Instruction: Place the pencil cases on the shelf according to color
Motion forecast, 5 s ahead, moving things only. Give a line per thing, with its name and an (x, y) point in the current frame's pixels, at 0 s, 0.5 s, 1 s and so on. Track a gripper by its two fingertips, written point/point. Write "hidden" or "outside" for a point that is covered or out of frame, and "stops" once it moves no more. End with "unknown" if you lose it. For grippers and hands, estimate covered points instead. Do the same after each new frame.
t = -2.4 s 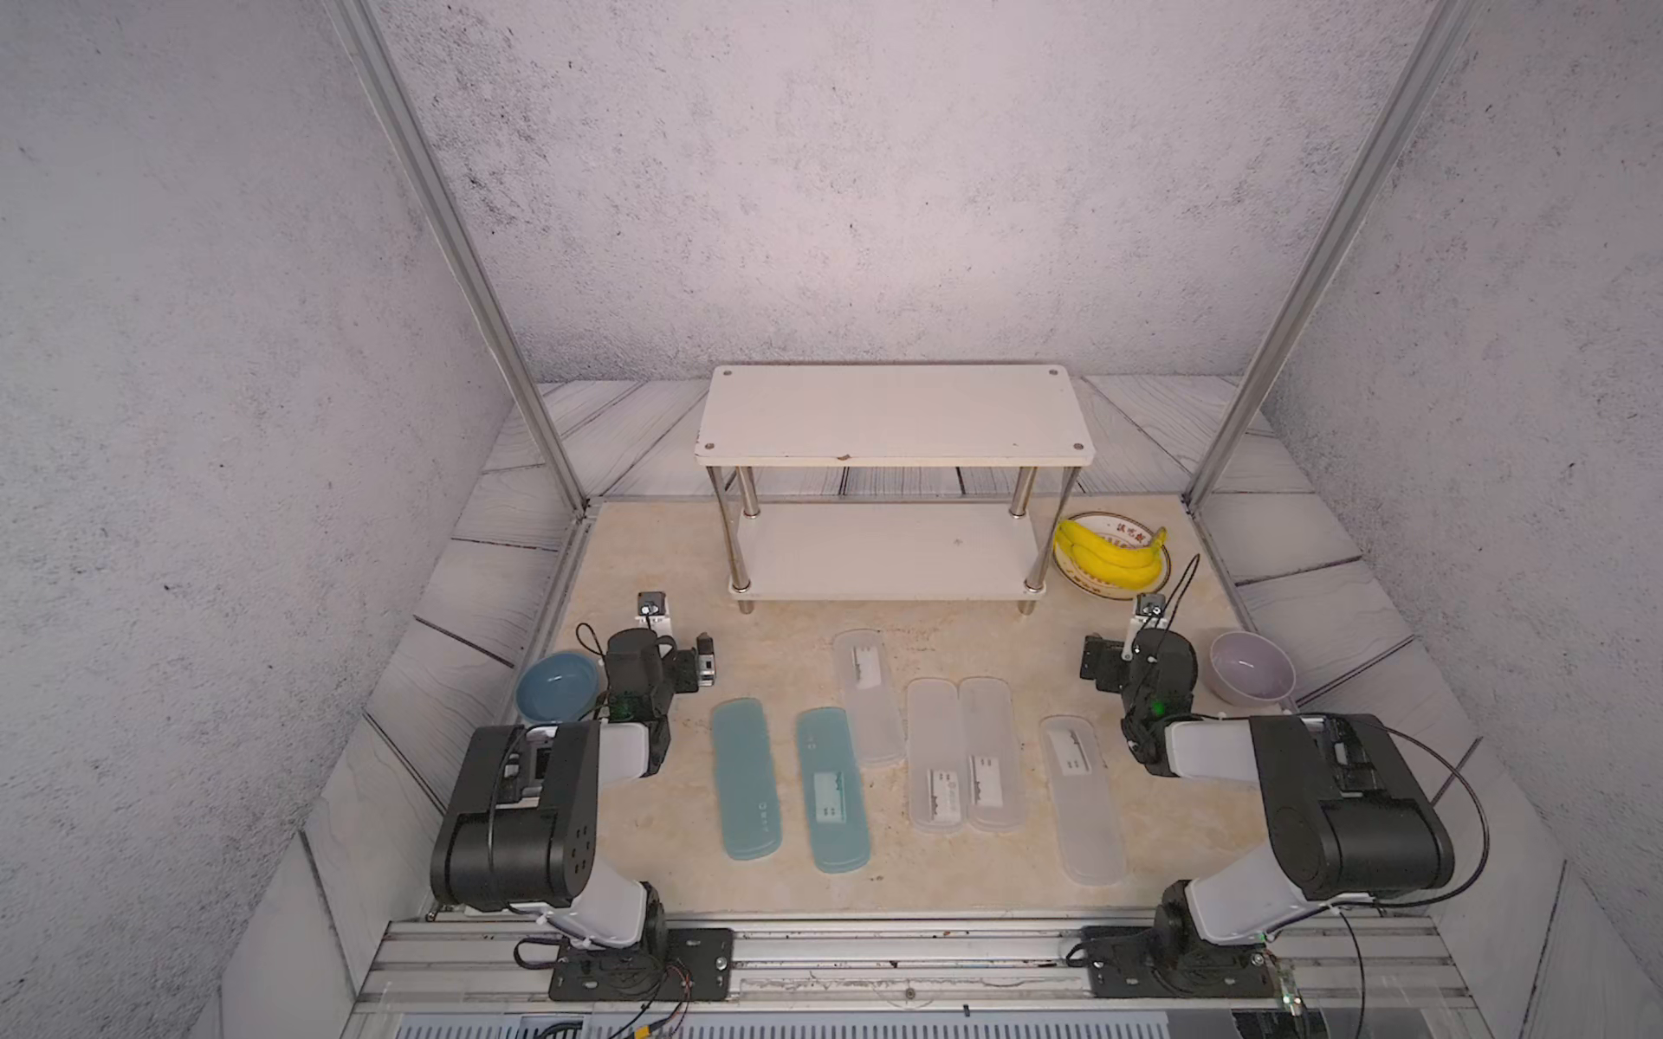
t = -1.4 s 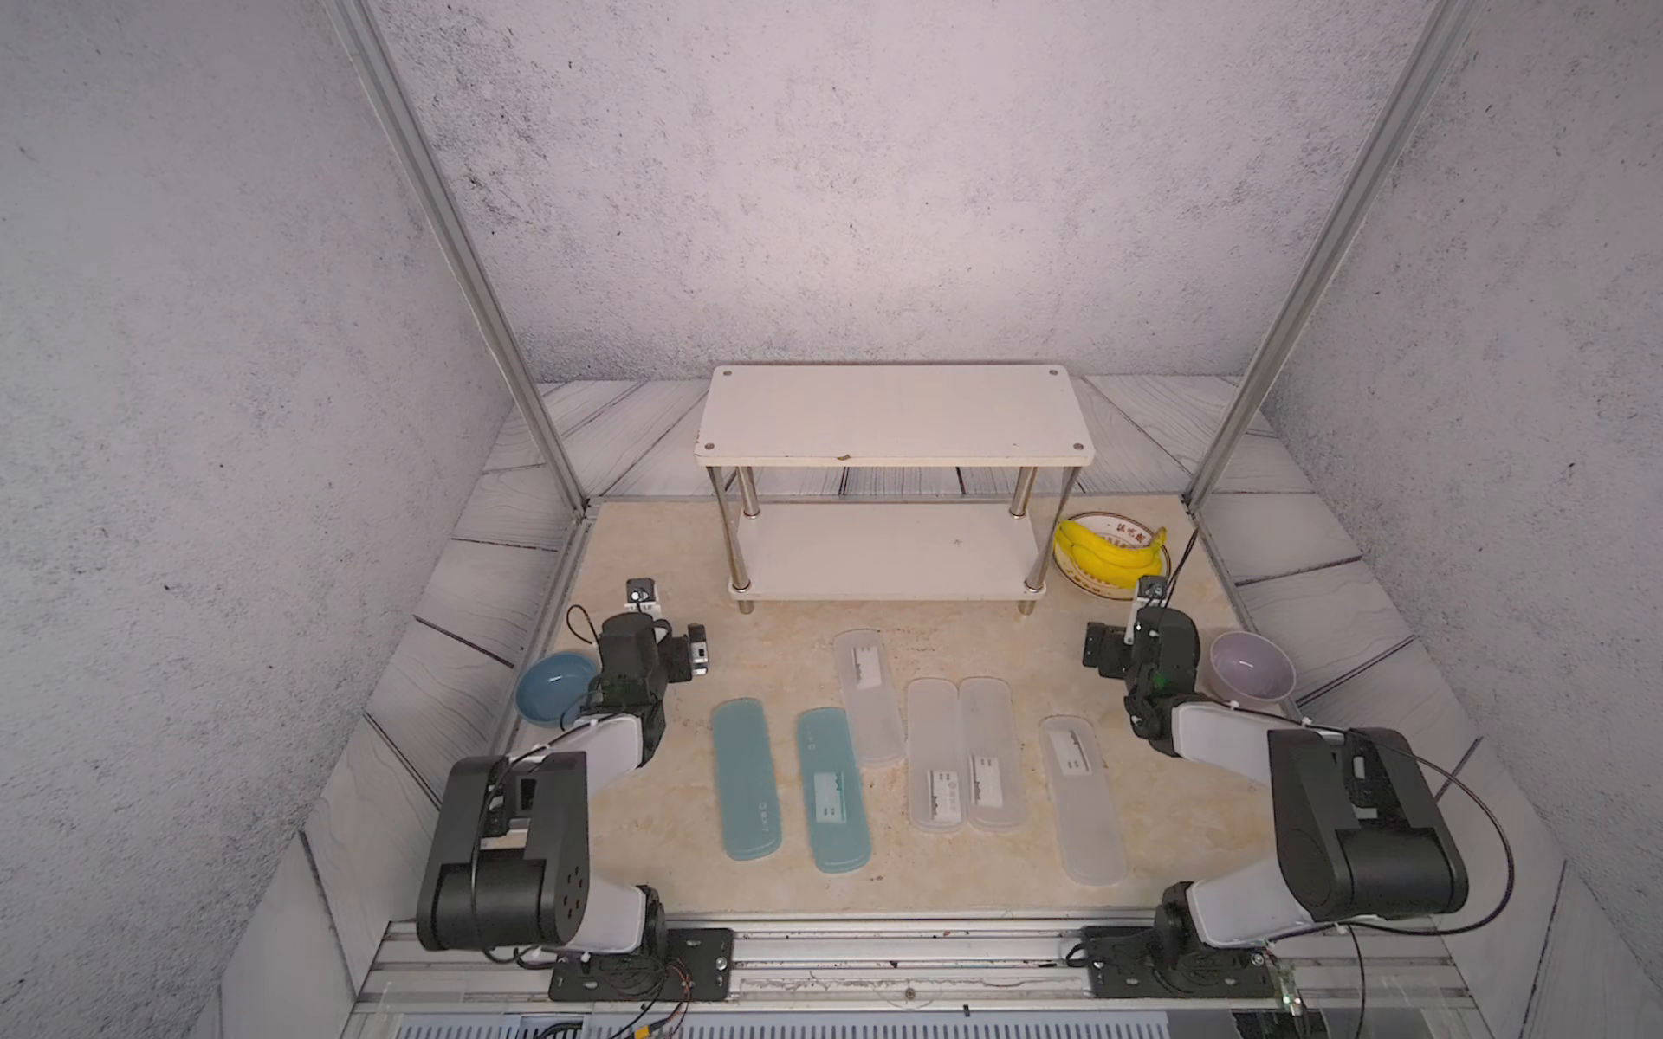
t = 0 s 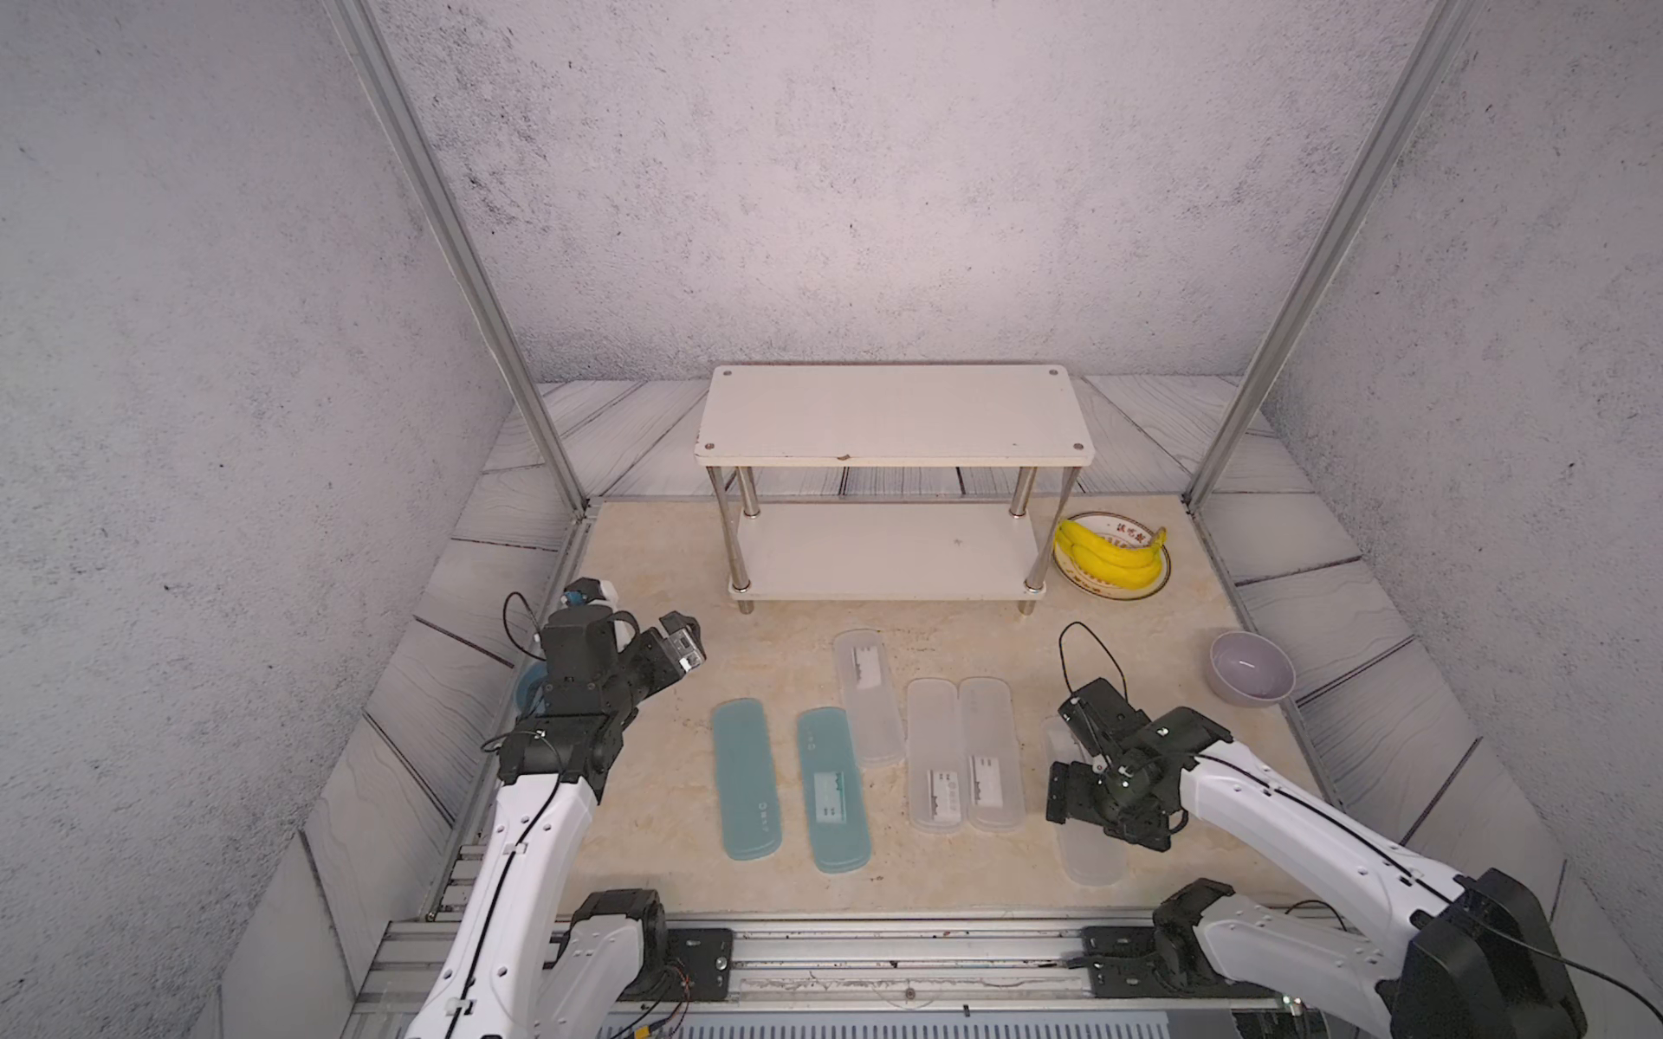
clear pencil case: (1084, 797) (1084, 797) (1084, 797) (1084, 797) (1084, 797) (1084, 797) (1077, 787) (1059, 750) (1050, 730) stops
right gripper: (1058, 769)/(1052, 818) (1045, 764)/(1041, 814) (1040, 742)/(1035, 790) (1034, 675)/(1029, 720) (1050, 732)/(1047, 782) (1046, 757)/(1042, 808) (1038, 758)/(1033, 809) (1025, 721)/(1020, 768) (1026, 724)/(1023, 771) (1029, 735)/(1026, 780) (1032, 743)/(1029, 787)

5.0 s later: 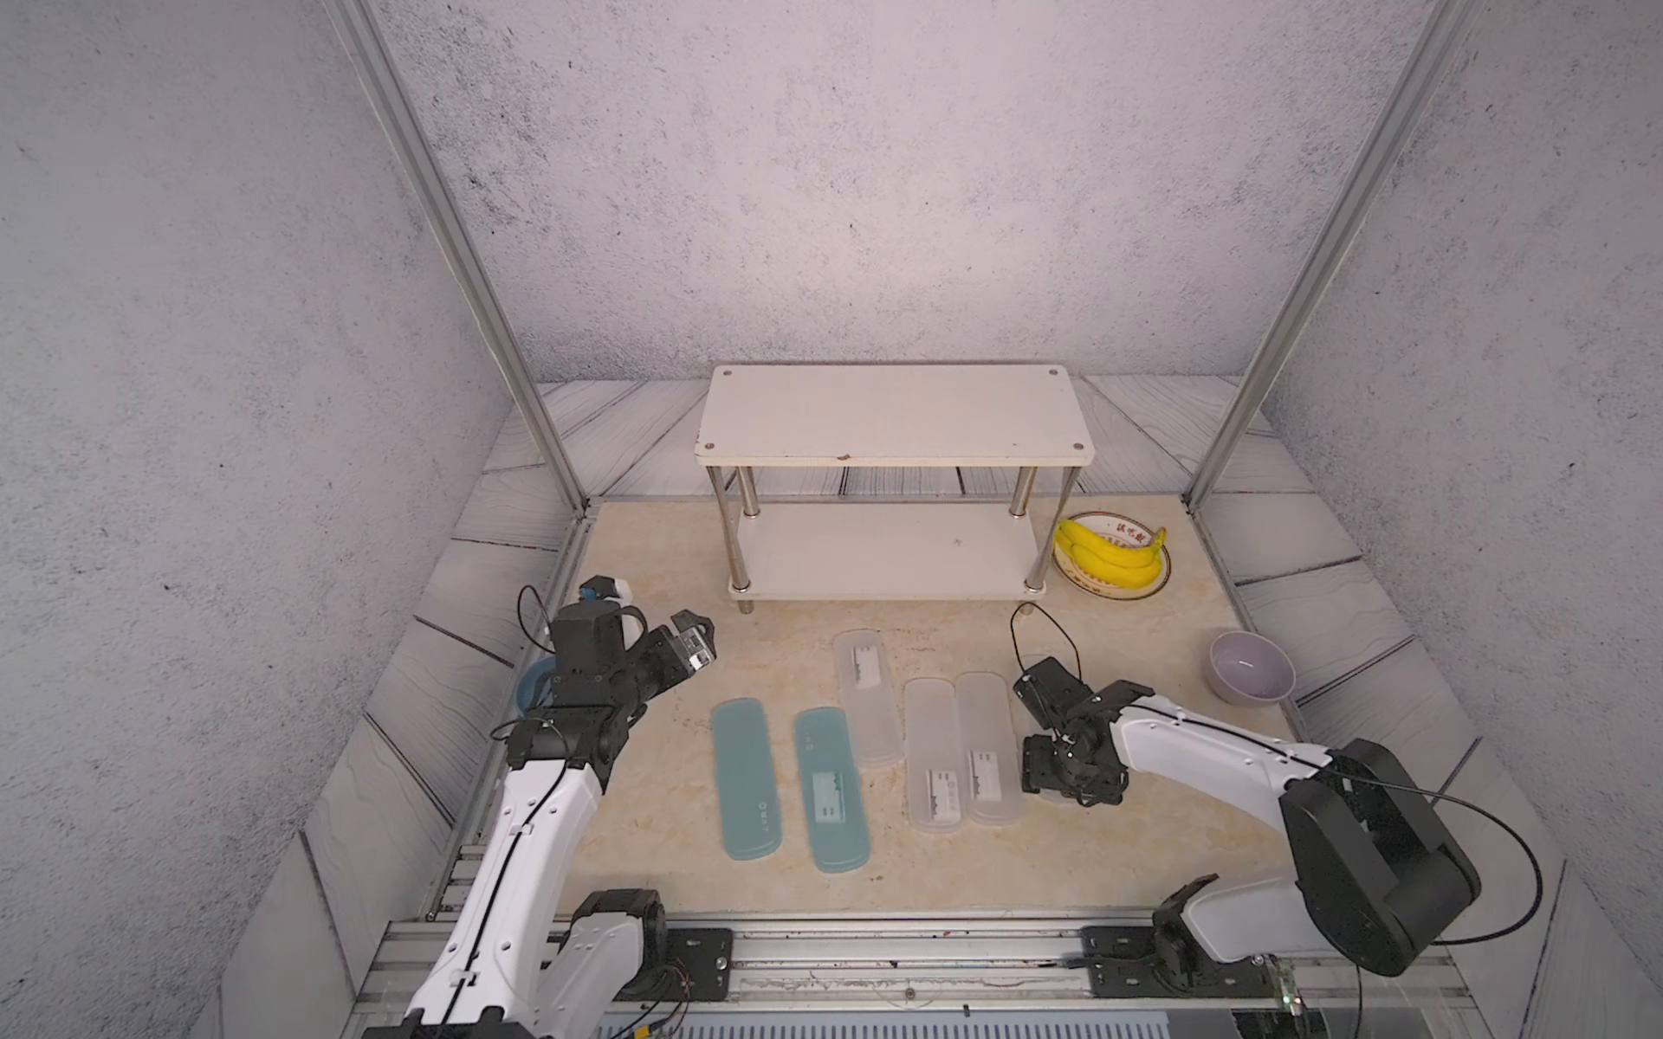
clear pencil case: (1050, 725) (1062, 710) (1039, 603) (1035, 431) (1021, 349) (1023, 352) (1016, 393) stops
left gripper: (694, 616)/(712, 657) (696, 618)/(714, 660) (741, 590)/(751, 642) (743, 523)/(749, 582) (752, 523)/(757, 581) (756, 531)/(759, 589) (756, 534)/(758, 591) (755, 541)/(757, 598) (754, 548)/(756, 605) (749, 609)/(756, 659) (748, 627)/(758, 676)
right gripper: (1032, 743)/(1029, 787) (1048, 738)/(1046, 773) (1045, 670)/(1045, 701) (1031, 512)/(1033, 543) (1016, 426)/(1016, 457) (1018, 420)/(1018, 451) (1017, 420)/(1017, 458) (1034, 406)/(1035, 450) (1055, 395)/(1057, 447) (1062, 563)/(1071, 613) (1003, 703)/(1001, 748)

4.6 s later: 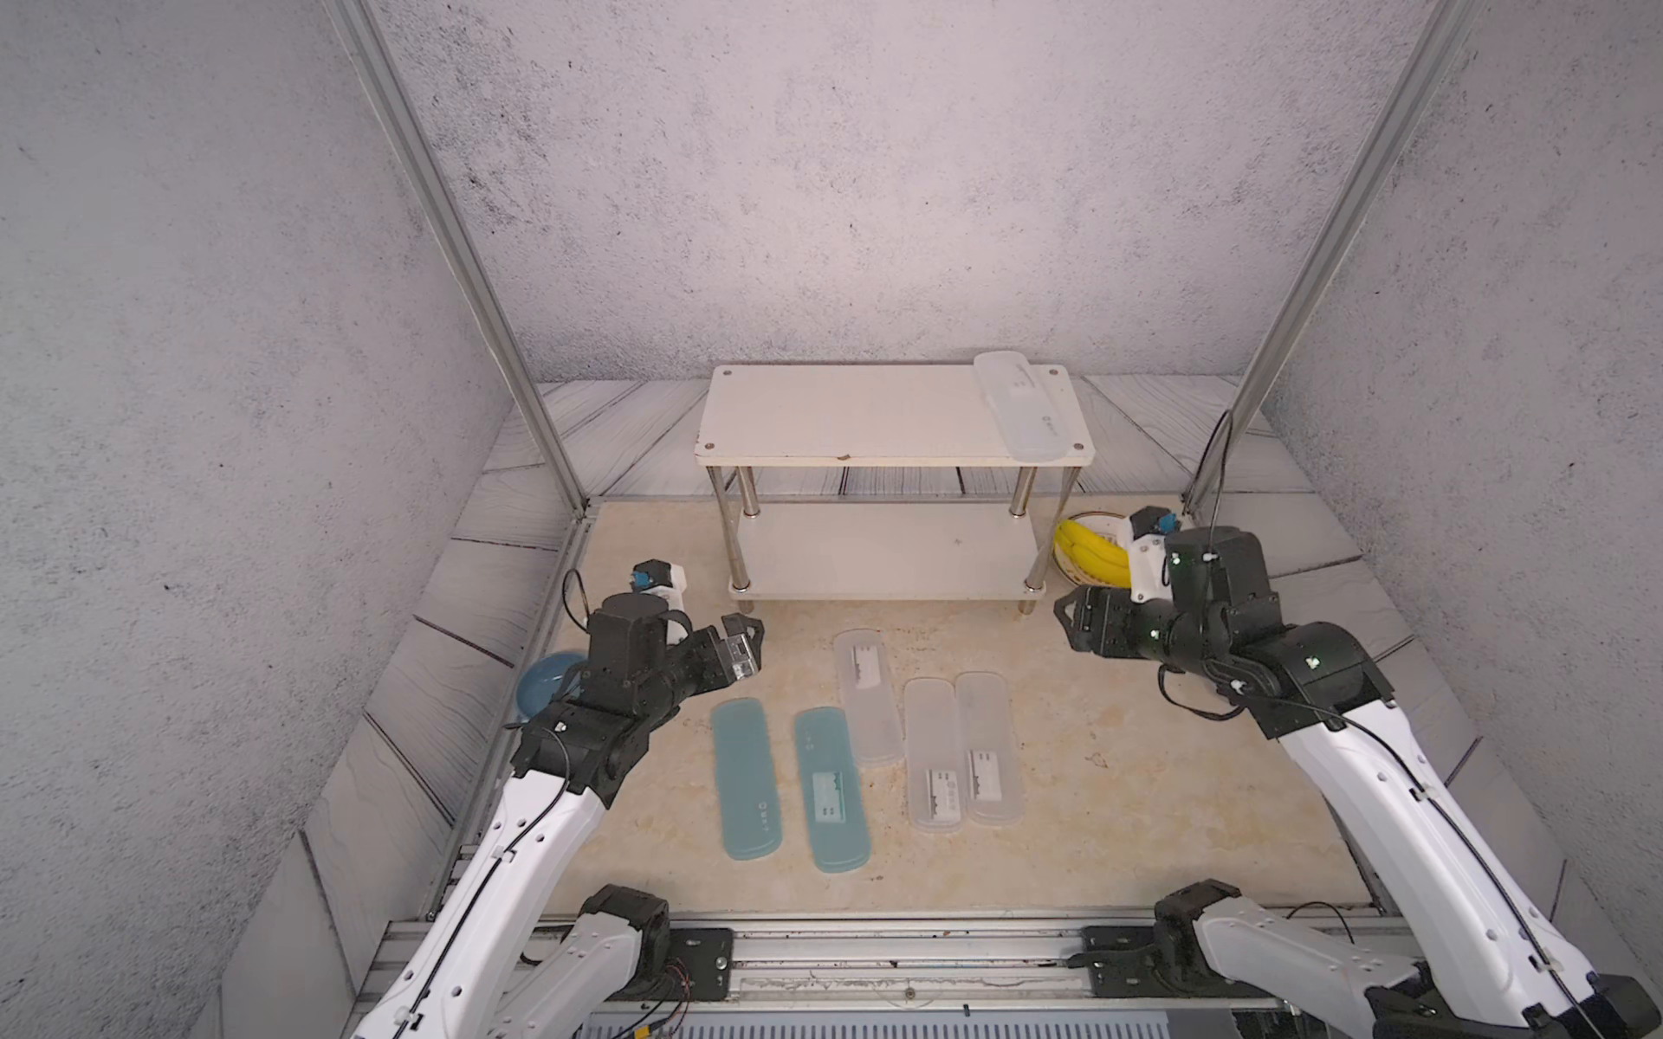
clear pencil case: (987, 748) (987, 748) (987, 748) (998, 743) (1005, 741) (1006, 740) (1004, 738) (1009, 725) (1019, 663) (1006, 537) (982, 392)
left gripper: (748, 621)/(756, 670) (748, 629)/(759, 678) (746, 631)/(756, 681) (748, 629)/(759, 678) (746, 629)/(754, 678) (746, 629)/(754, 678) (745, 627)/(753, 676) (743, 623)/(751, 673) (748, 612)/(755, 663) (762, 577)/(766, 632) (777, 532)/(777, 587)
right gripper: (1063, 597)/(1073, 647) (987, 730)/(982, 774) (974, 743)/(974, 792) (977, 743)/(980, 792) (988, 741)/(993, 792) (984, 755)/(988, 806) (979, 760)/(983, 807) (986, 758)/(991, 799) (1006, 722)/(1011, 757) (999, 621)/(1004, 655) (969, 486)/(974, 519)

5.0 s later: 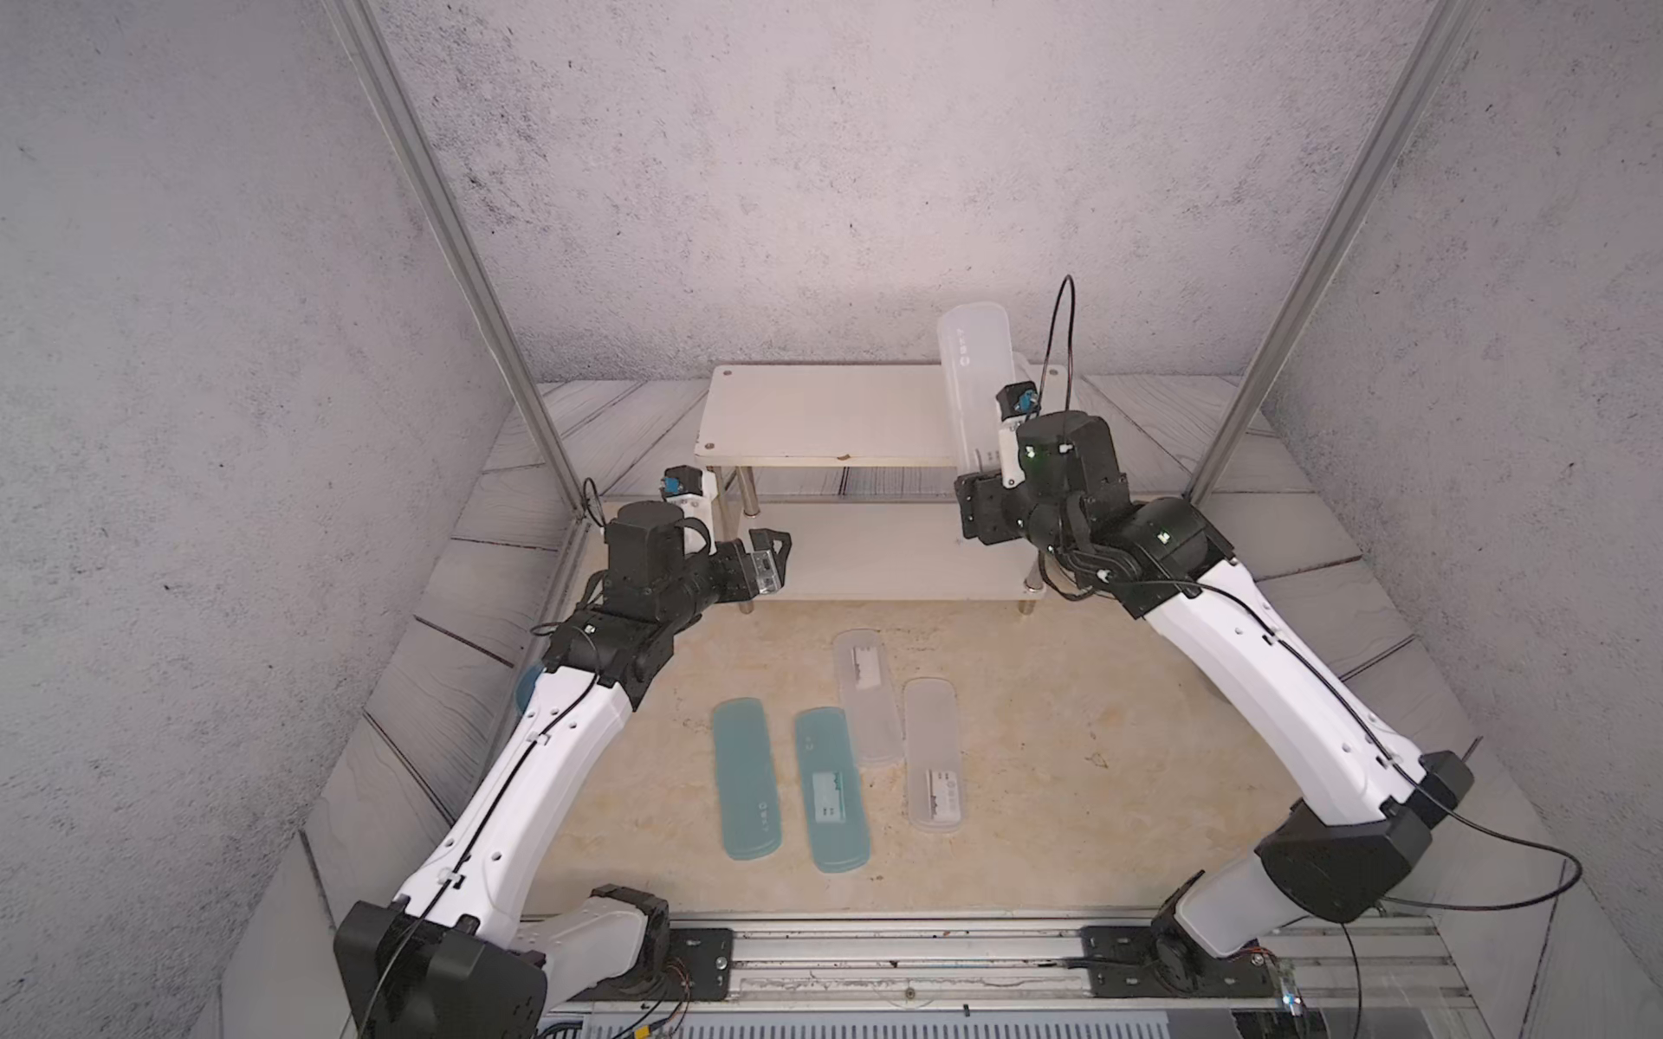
clear pencil case: (982, 392) (961, 330) (954, 340) (940, 402) stops
left gripper: (777, 532)/(777, 587) (787, 535)/(785, 587) (790, 551)/(787, 603) (790, 551)/(787, 603) (789, 550)/(786, 602) (781, 551)/(779, 603) (775, 589)/(778, 639) (782, 605)/(782, 655) (785, 610)/(785, 660) (769, 590)/(772, 639) (770, 596)/(772, 648)
right gripper: (969, 486)/(974, 519) (941, 418)/(943, 449) (933, 423)/(935, 455) (928, 433)/(931, 475) (932, 422)/(936, 474) (962, 421)/(971, 475) (968, 587)/(985, 637) (980, 704)/(985, 756) (954, 732)/(959, 782) (933, 730)/(941, 782) (904, 747)/(915, 796)

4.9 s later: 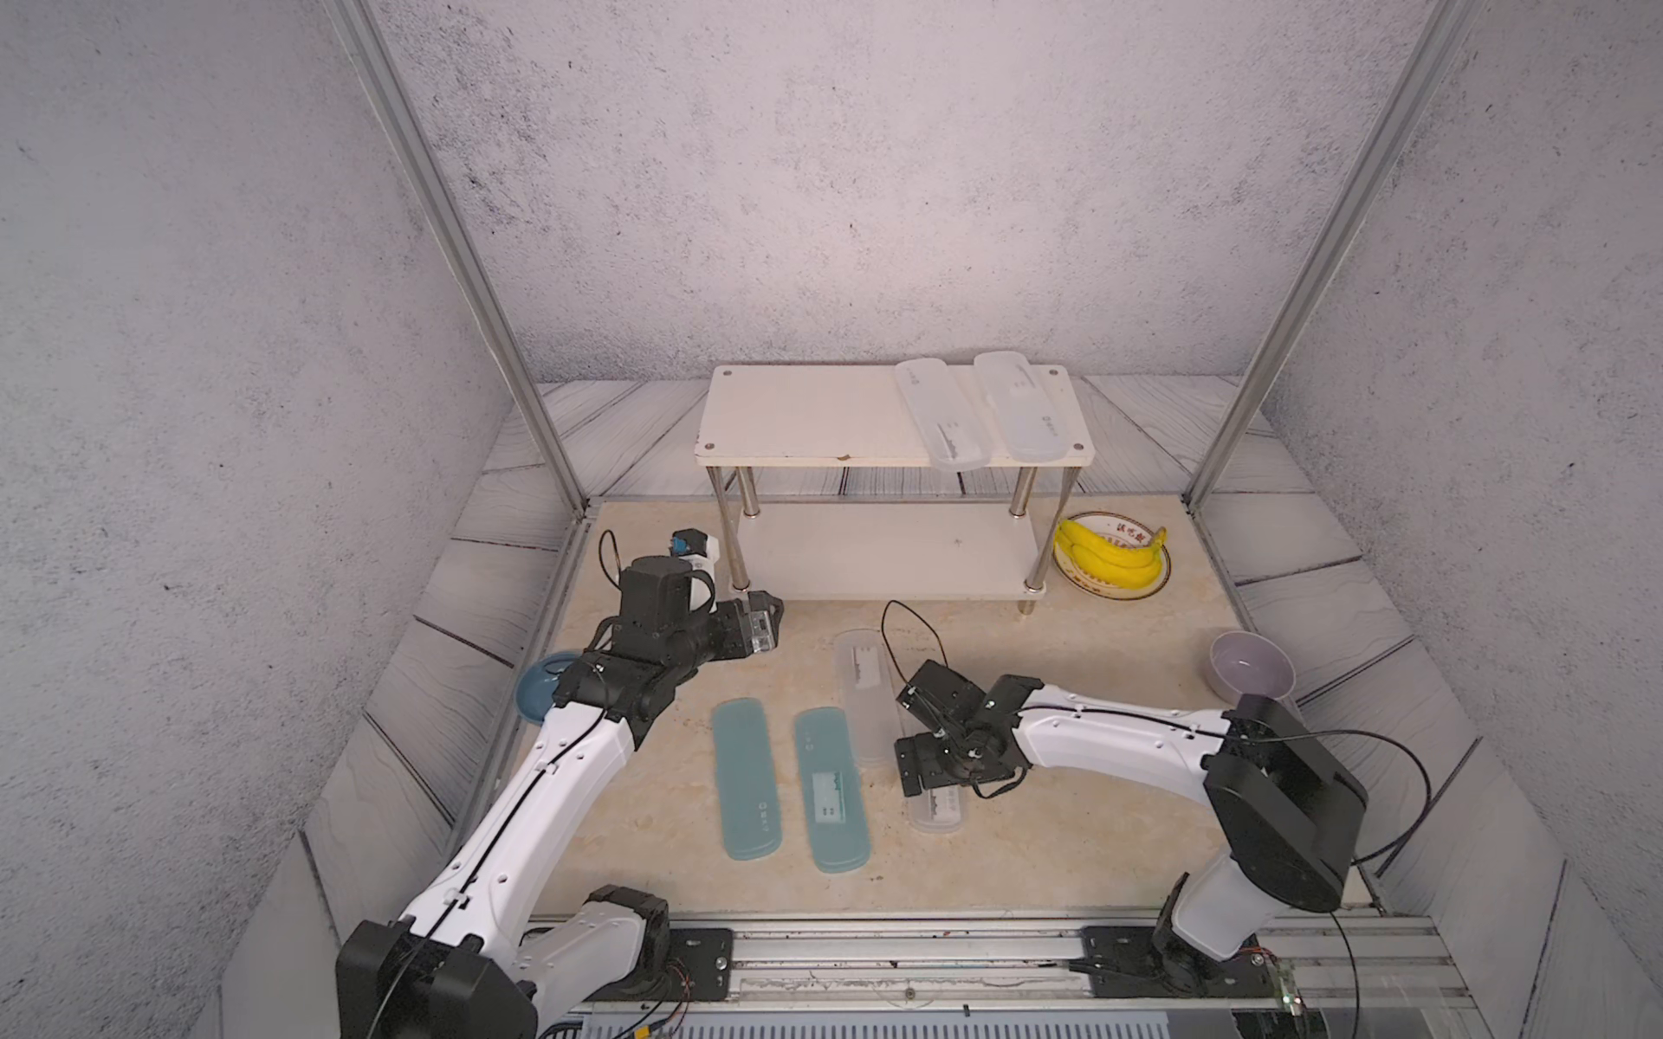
clear pencil case: (933, 756) (954, 756) (961, 753) (961, 753) (962, 751) (965, 749) (964, 735) (954, 681) (916, 558) (865, 423) (851, 362)
left gripper: (769, 595)/(772, 647) (774, 600)/(774, 652) (777, 600)/(777, 652) (780, 603)/(780, 655) (782, 603)/(782, 655) (782, 603)/(782, 655) (780, 602)/(780, 653) (772, 589)/(773, 642) (762, 551)/(764, 606) (752, 523)/(754, 578) (748, 527)/(750, 580)
right gripper: (899, 743)/(909, 792) (925, 764)/(935, 813) (954, 782)/(967, 834) (938, 782)/(953, 831) (939, 785)/(952, 829) (951, 788)/(964, 829) (966, 783)/(977, 821) (968, 747)/(980, 783) (926, 641)/(937, 674) (866, 509)/(872, 542) (843, 445)/(847, 477)

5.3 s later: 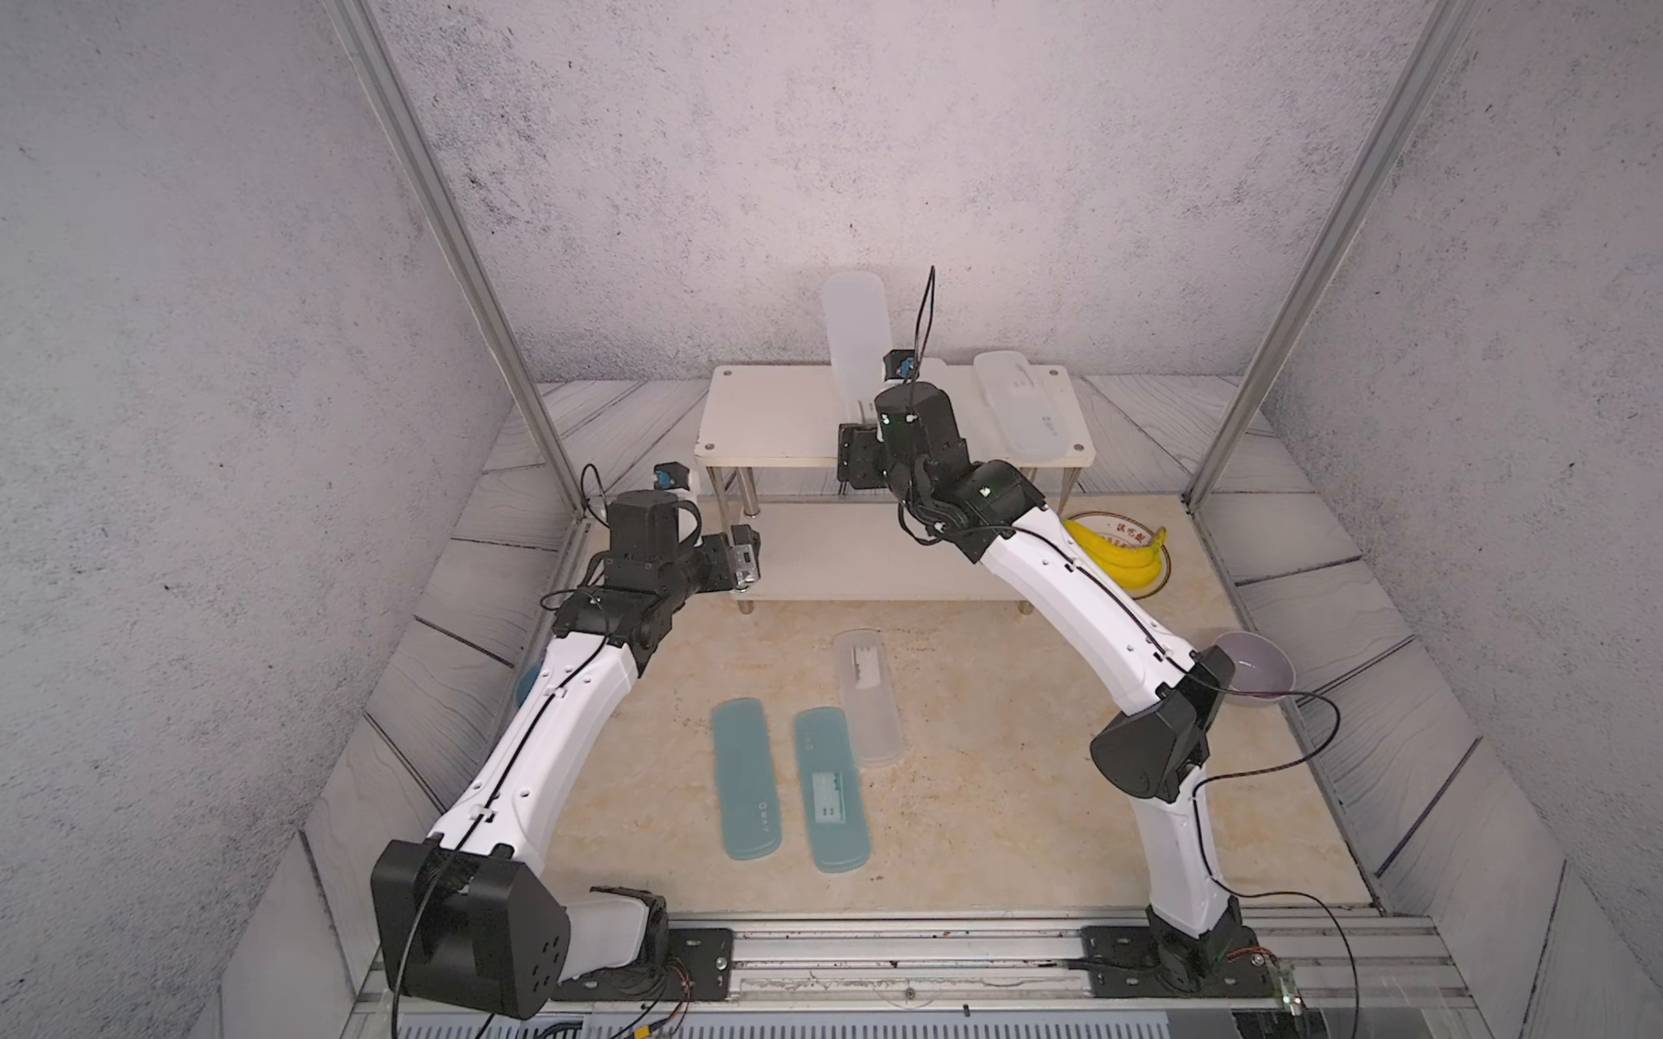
clear pencil case: (860, 351) (858, 388) (857, 410) stops
left gripper: (751, 530)/(754, 582) (749, 530)/(752, 583) (748, 530)/(751, 584) (750, 539)/(751, 592) (751, 561)/(752, 612) (748, 586)/(750, 635) (741, 595)/(744, 644) stops
right gripper: (850, 434)/(850, 468) (846, 439)/(846, 479) (839, 433)/(840, 481) (876, 439)/(884, 492) (917, 534)/(931, 586) (915, 663)/(928, 711) (885, 701)/(895, 748) (864, 698)/(873, 745) (881, 701)/(889, 748) (887, 706)/(897, 753) (860, 714)/(870, 761)

